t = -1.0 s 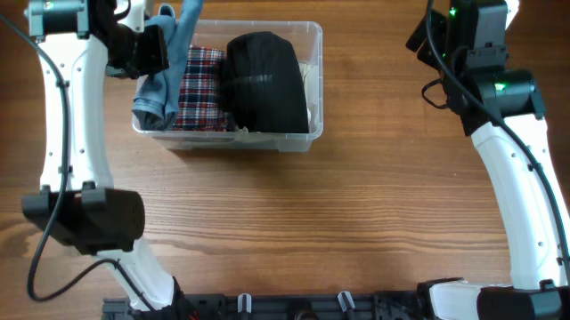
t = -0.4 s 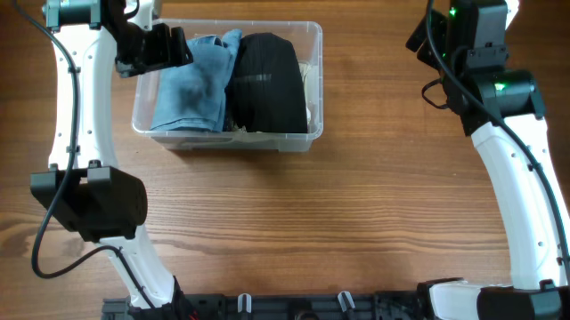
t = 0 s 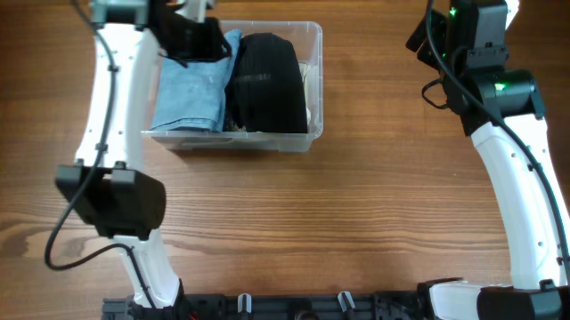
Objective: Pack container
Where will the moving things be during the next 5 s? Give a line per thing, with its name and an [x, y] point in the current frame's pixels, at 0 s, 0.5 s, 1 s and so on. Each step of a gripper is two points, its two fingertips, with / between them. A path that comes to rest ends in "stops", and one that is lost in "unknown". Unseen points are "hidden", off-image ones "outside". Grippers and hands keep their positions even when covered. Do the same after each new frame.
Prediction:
robot's left gripper: [224, 52]/[229, 52] [243, 85]/[243, 85] [246, 65]/[249, 66] [205, 66]/[205, 66] [214, 79]/[214, 79] [160, 58]/[213, 60] [117, 102]/[184, 106] [102, 113]/[167, 116] [162, 159]/[210, 169] [163, 168]/[208, 172] [162, 168]/[207, 172]

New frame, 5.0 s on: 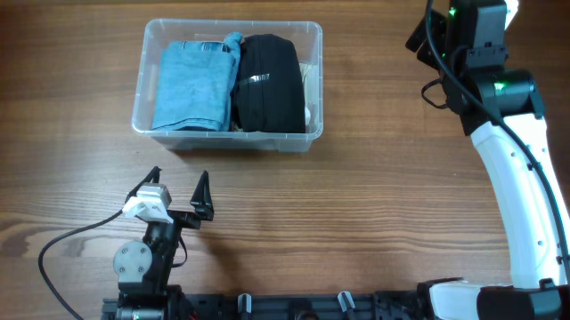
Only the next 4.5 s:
robot's right gripper: [427, 24]/[476, 48] [446, 24]/[497, 52] [415, 96]/[475, 93] [403, 157]/[455, 150] [396, 165]/[444, 158] stops

